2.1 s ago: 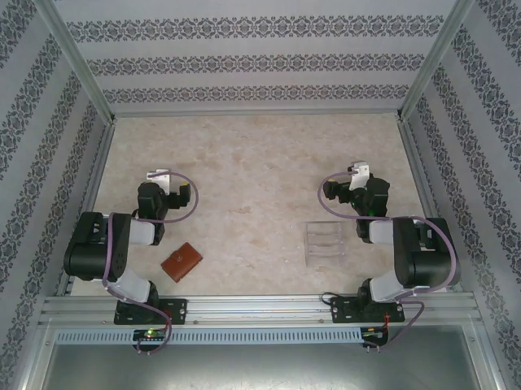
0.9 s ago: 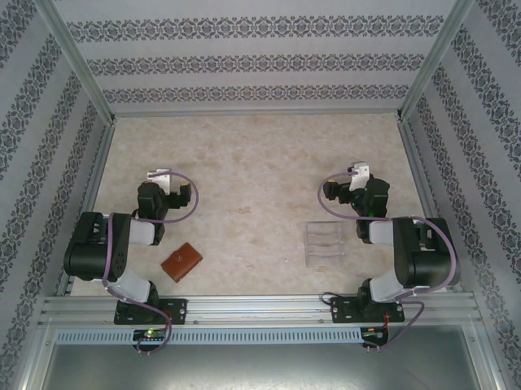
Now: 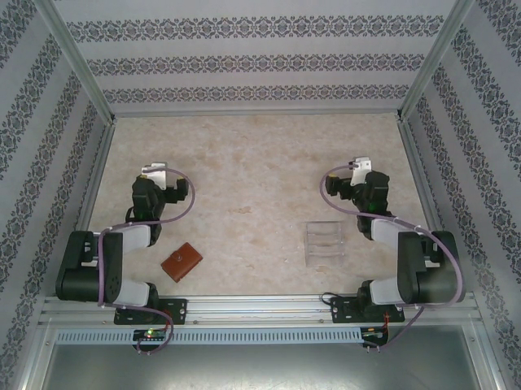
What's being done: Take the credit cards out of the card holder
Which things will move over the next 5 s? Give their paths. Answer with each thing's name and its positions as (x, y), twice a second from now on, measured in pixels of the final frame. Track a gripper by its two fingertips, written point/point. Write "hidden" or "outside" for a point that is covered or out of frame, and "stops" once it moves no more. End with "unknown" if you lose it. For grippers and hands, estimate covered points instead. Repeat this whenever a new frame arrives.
clear acrylic card stand: (325, 243) (325, 243) (325, 243) (325, 243) (325, 243) (325, 243) (321, 241) (313, 233) (299, 215) (286, 200) (280, 193)
robot's left gripper: (153, 173)/(181, 173) (146, 169)/(174, 164) (153, 175)/(180, 167) (155, 193)/(182, 186) (156, 199)/(183, 192) stops
robot's right gripper: (330, 175)/(357, 171) (336, 177)/(362, 178) (338, 199)/(357, 206) (339, 213)/(350, 217) (336, 224)/(344, 227) (336, 229)/(341, 230) (336, 229)/(339, 230) (333, 224)/(334, 224) (314, 205)/(315, 205) (298, 187)/(299, 187) (290, 174)/(290, 174)

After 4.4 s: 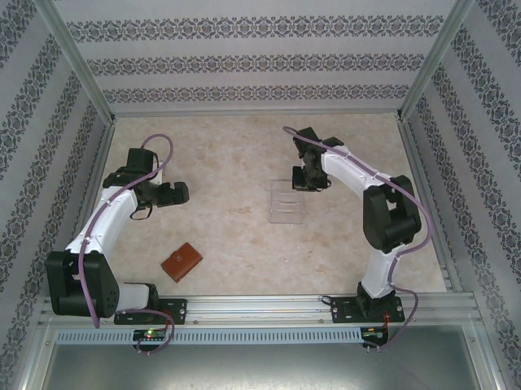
clear acrylic card stand: (287, 202) (281, 194) (275, 187) stops
brown leather card holder: (182, 262) (182, 262) (182, 262) (182, 262) (182, 262) (182, 262) (182, 262) (182, 262) (188, 271) (192, 278) (193, 280)
robot's left gripper: (155, 199)/(183, 194) (156, 201)/(184, 196) (158, 201)/(186, 196) (159, 202)/(186, 196) (159, 202)/(186, 197) (164, 213)/(191, 206) (171, 232)/(197, 222) (174, 246)/(201, 236) (182, 256)/(210, 248) (181, 267)/(208, 260) (182, 267)/(212, 261)
robot's right gripper: (301, 190)/(302, 190) (291, 175)/(292, 175) (286, 173)/(288, 173) (286, 175)/(289, 175) (287, 174)/(292, 174) (286, 173)/(292, 172) (275, 189)/(282, 188) (276, 193)/(284, 193) (278, 198)/(286, 198) (279, 205)/(288, 205) (280, 204)/(288, 203)

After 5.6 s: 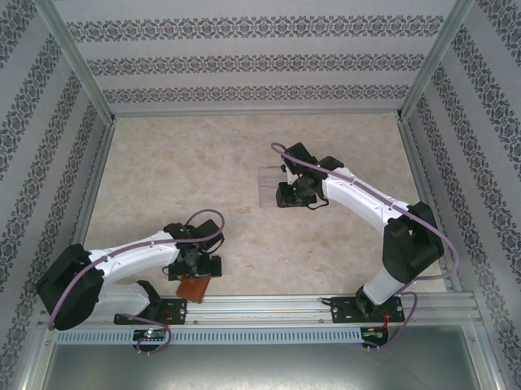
brown leather card holder: (195, 284) (200, 284) (207, 280) (207, 280) (207, 280) (208, 281) (218, 273) (234, 253) (244, 241) stops
robot's left gripper: (184, 274)/(214, 272) (191, 272)/(217, 271) (225, 246)/(248, 245) (208, 252)/(237, 257) (197, 267)/(225, 277) (199, 273)/(226, 282) (214, 265)/(236, 270) (232, 239)/(253, 240) (235, 235)/(259, 233) (236, 227)/(252, 226) (236, 234)/(248, 235)
robot's right gripper: (280, 204)/(288, 203) (280, 204)/(289, 203) (292, 205)/(300, 205) (295, 209)/(303, 209) (294, 209)/(303, 209) (295, 208)/(304, 208) (295, 208)/(304, 208) (295, 210)/(304, 210) (293, 218)/(301, 218) (285, 217)/(293, 218) (283, 219)/(291, 220)

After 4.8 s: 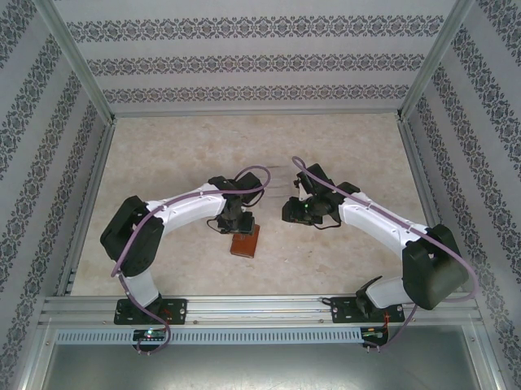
brown leather card holder: (245, 241) (245, 241) (247, 241) (253, 243) (256, 244) (256, 244) (258, 245) stops
robot's left gripper: (235, 231)/(248, 232) (236, 237)/(245, 238) (240, 238)/(243, 238) (246, 240)/(248, 240) (233, 244)/(238, 243) (232, 243)/(239, 241) (235, 242)/(236, 242) stops
robot's right gripper: (284, 218)/(292, 219) (281, 221)/(289, 222) (271, 226)/(278, 227) (263, 226)/(272, 228) (255, 226)/(267, 227) (251, 230)/(265, 230) (248, 233)/(266, 232) (242, 241)/(267, 237) (245, 244)/(270, 239) (247, 244)/(272, 238) (251, 238)/(276, 232)

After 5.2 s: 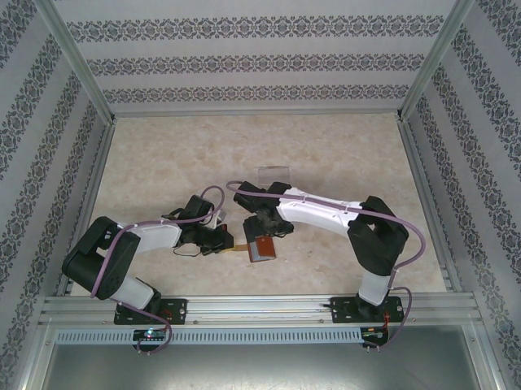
brown leather card holder: (261, 245) (263, 245) (268, 242) (269, 241) (264, 240) (261, 238) (264, 237) stops
robot's left gripper: (235, 245)/(235, 245) (235, 245)/(235, 245) (237, 236)/(239, 236) (238, 217)/(244, 215) (248, 230)/(257, 228) (248, 236)/(258, 233) stops
robot's right gripper: (254, 238)/(278, 232) (270, 235)/(290, 231) (285, 236)/(287, 235) (284, 234)/(285, 234) (277, 231)/(278, 231) (278, 231)/(278, 231) (281, 232)/(281, 232) (280, 236)/(299, 234) (284, 234)/(292, 232) (287, 235)/(290, 234) (286, 236)/(288, 236)

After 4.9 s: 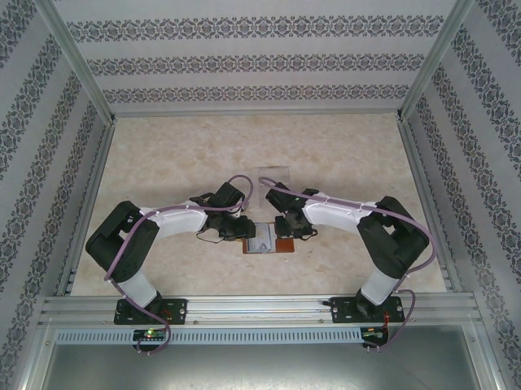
robot's right gripper: (286, 236)/(288, 236) (281, 236)/(285, 236) (267, 234)/(271, 234) (265, 235)/(270, 235) (264, 235)/(267, 236) (266, 236)/(266, 236) (270, 235)/(270, 235) (267, 236)/(271, 237) (263, 235)/(266, 236) (265, 236)/(266, 236) (270, 234)/(271, 234)

